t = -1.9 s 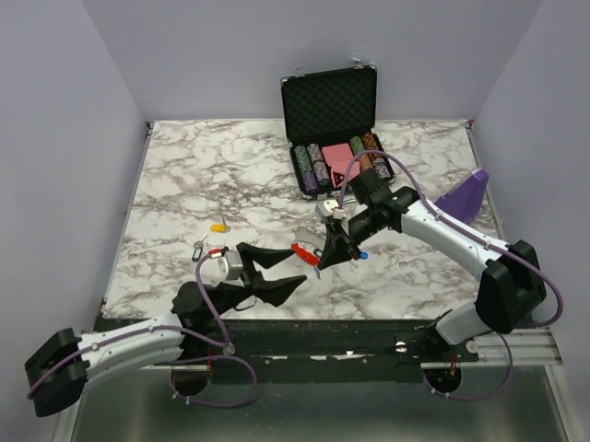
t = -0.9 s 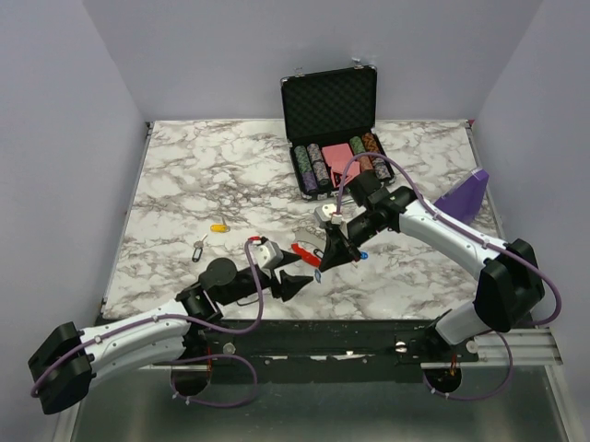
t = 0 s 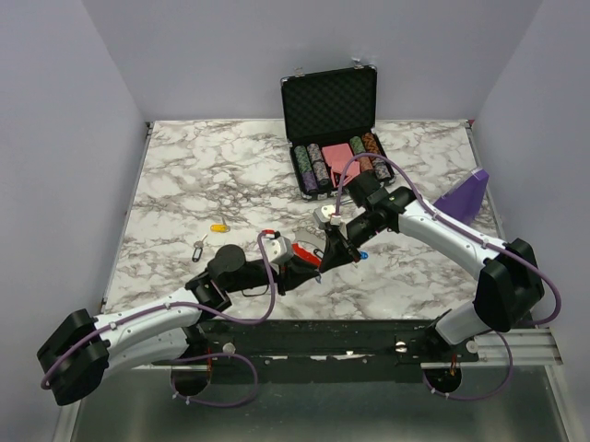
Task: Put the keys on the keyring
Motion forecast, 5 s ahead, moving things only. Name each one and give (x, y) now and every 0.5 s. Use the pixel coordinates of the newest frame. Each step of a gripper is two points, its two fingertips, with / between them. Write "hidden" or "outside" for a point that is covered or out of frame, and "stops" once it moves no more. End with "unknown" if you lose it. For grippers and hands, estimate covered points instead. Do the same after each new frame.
key with blue outline tag: (318, 277) (318, 277) (303, 278) (309, 270) (306, 272) (305, 270) (304, 268) (301, 267) (308, 267) (336, 261) hidden
robot's left gripper: (319, 268)/(320, 272) (320, 271)/(320, 271) (305, 270)/(305, 270) (307, 262)/(307, 262) (308, 261)/(308, 261) (307, 259)/(307, 259) (307, 259)/(307, 259) (307, 258)/(307, 258) (305, 257)/(307, 262) (263, 237)/(280, 258) (253, 239)/(273, 258)
robot's right gripper: (319, 270)/(319, 270) (320, 270)/(320, 270) (321, 276)/(315, 264) (312, 269)/(308, 261) (310, 266)/(308, 262) (310, 266)/(307, 262) (309, 265)/(307, 261) (308, 262)/(308, 262) (309, 262)/(309, 262) (332, 252)/(332, 252) (408, 264)/(408, 264)

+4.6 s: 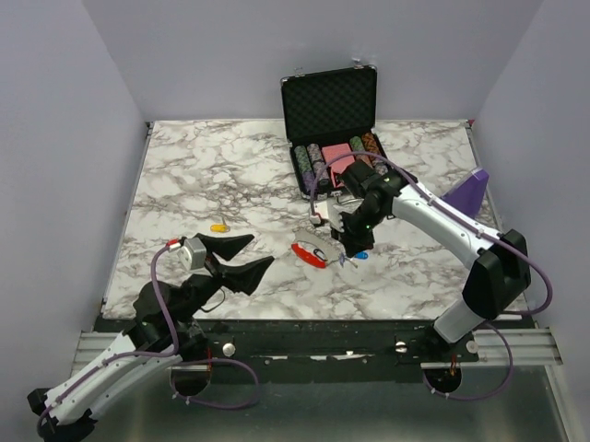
key with blue outline tag: (343, 260) hidden (407, 278) (403, 278) (399, 279) stops
robot's left gripper: (254, 236)/(273, 256) (252, 239)/(273, 259) (248, 238)/(269, 259) (248, 238)/(269, 259) (248, 238)/(269, 259) (249, 239)/(270, 260) (247, 239)/(268, 260) (255, 243)/(276, 263) (264, 263)/(285, 269) (262, 263)/(285, 266) (275, 228)/(293, 231)
robot's right gripper: (349, 255)/(349, 255) (421, 270)/(421, 270) (422, 272)/(422, 272) (410, 269)/(410, 269) (407, 271)/(408, 271) (405, 273)/(406, 267) (388, 255)/(391, 245) (344, 247)/(347, 226) (328, 237)/(334, 222) (338, 244)/(336, 218) (334, 239)/(328, 217)

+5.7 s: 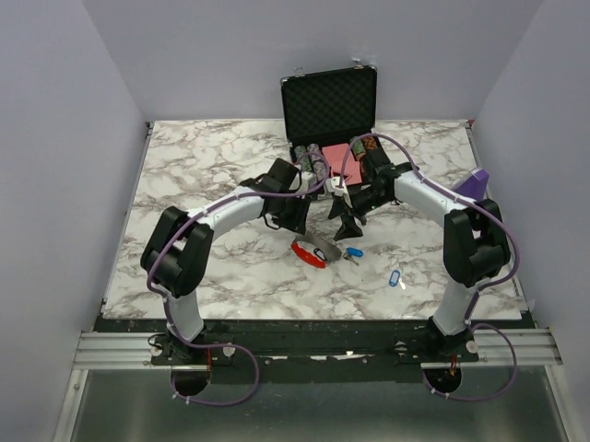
red-handled metal keyring: (315, 249) (315, 249) (315, 250) (308, 251) (297, 251) (303, 259) (308, 266) (305, 266) (298, 267) (291, 271) (290, 279)
key with solid blue tag: (353, 254) (353, 254) (353, 254) (341, 262) (322, 275) (321, 279) (318, 282) (316, 281) (311, 281) (304, 285) (298, 299)
key with black tag: (319, 253) (319, 253) (320, 255) (318, 263) (314, 274) (316, 282) (316, 285) (316, 284) (308, 286) (296, 289) (288, 297)
robot's left gripper: (296, 228)/(305, 231) (293, 226)/(301, 229) (298, 229)/(298, 229) (291, 222)/(291, 222) (291, 231)/(291, 231) (299, 241)/(299, 241) (304, 246)/(304, 246) (304, 247)/(304, 247) (292, 253)/(292, 253) (287, 262)/(287, 262) (287, 264)/(287, 264)
robot's right gripper: (335, 239)/(330, 219) (335, 239)/(330, 219) (335, 239)/(330, 220) (333, 237)/(326, 217) (330, 233)/(320, 208) (314, 251)/(303, 231) (308, 248)/(302, 235) (307, 247)/(302, 233) (310, 250)/(302, 232) (308, 267)/(295, 246) (302, 278)/(287, 261)

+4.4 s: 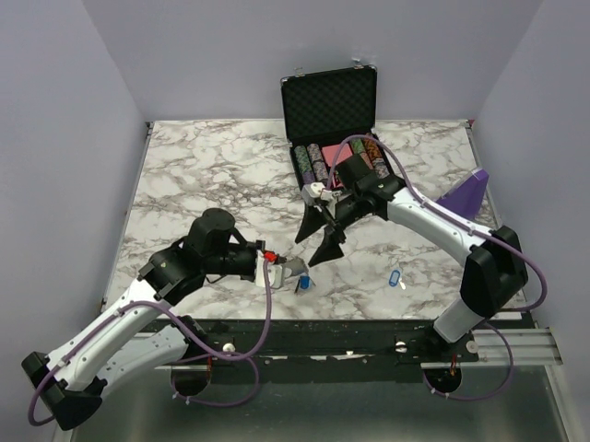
red-handled metal keyring: (291, 269) (289, 278) (291, 281) (288, 280) (290, 278) (291, 274) (292, 270) (292, 268) (291, 267) (295, 266) (301, 272)
key with solid blue tag: (305, 282) (297, 300) (302, 294) (289, 298) (292, 297) (294, 289) (297, 281) (297, 278) (295, 275) (297, 274) (298, 279)
key with black tag: (298, 286) (287, 297) (293, 295) (289, 296) (290, 295) (291, 291) (291, 287) (291, 285) stops
robot's left gripper: (287, 261)/(287, 261) (287, 264)/(287, 264) (284, 267)/(284, 267) (282, 268)/(282, 268) (286, 267)/(286, 267) (287, 263)/(287, 263) (291, 254)/(291, 254) (290, 248)/(290, 248) (289, 245)/(289, 245) (289, 245)/(289, 245) (275, 247)/(285, 273)
robot's right gripper: (308, 264)/(296, 242) (302, 279)/(287, 261) (300, 276)/(287, 261) (297, 273)/(287, 262) (294, 278)/(283, 265) (303, 253)/(294, 231) (301, 249)/(296, 232) (299, 249)/(295, 235) (295, 248)/(293, 238) (293, 240)/(293, 240) (299, 249)/(299, 249)

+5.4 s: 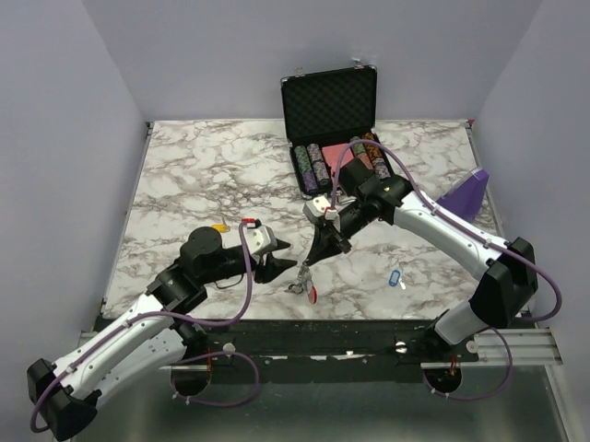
red-handled metal keyring: (307, 284) (309, 281) (308, 280) (307, 279) (304, 279) (301, 278) stops
key with solid blue tag: (300, 286) (301, 284) (302, 284) (302, 282) (303, 279) (304, 275) (305, 273) (306, 271) (306, 271) (302, 277) (290, 285)
robot's left gripper: (292, 246)/(298, 262) (302, 255)/(306, 267) (306, 261)/(306, 262) (305, 261)/(305, 261) (300, 263)/(300, 263) (297, 260)/(297, 260) (293, 252)/(301, 266) (299, 254)/(302, 260) (299, 261)/(299, 261) (291, 261)/(291, 261) (292, 260)/(292, 260)
robot's right gripper: (307, 262)/(307, 262) (305, 262)/(305, 262) (305, 260)/(305, 260) (305, 260)/(304, 258) (302, 258)/(299, 253) (300, 257)/(299, 255) (300, 255)/(300, 255) (301, 256)/(301, 256) (303, 262)/(299, 252) (301, 258)/(295, 245) (300, 257)/(294, 247)

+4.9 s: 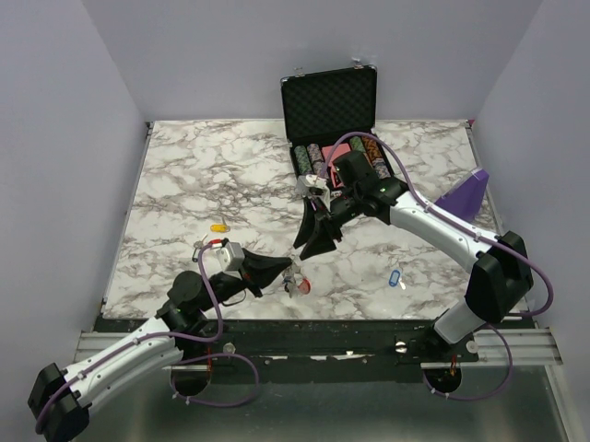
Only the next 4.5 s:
red-handled metal keyring: (298, 278) (299, 277) (302, 276) (312, 276) (316, 279) (317, 280) (315, 279) (302, 284) stops
key with solid blue tag: (290, 285) (290, 285) (291, 282) (298, 284) (303, 286) (303, 286) (303, 286) (304, 281) (299, 287) (297, 290)
robot's left gripper: (291, 260)/(291, 260) (292, 258)/(292, 258) (293, 258)/(293, 258) (283, 247)/(294, 271) (300, 258)/(305, 275) (310, 261)/(313, 269) (313, 264)/(313, 264) (299, 271)/(299, 271) stops
robot's right gripper: (300, 257)/(294, 247) (297, 258)/(294, 252) (296, 258)/(296, 258) (310, 257)/(310, 257) (314, 260)/(314, 260) (314, 261)/(314, 261) (314, 261)/(314, 261) (313, 271)/(306, 258) (307, 273)/(299, 261) (303, 271)/(299, 265)

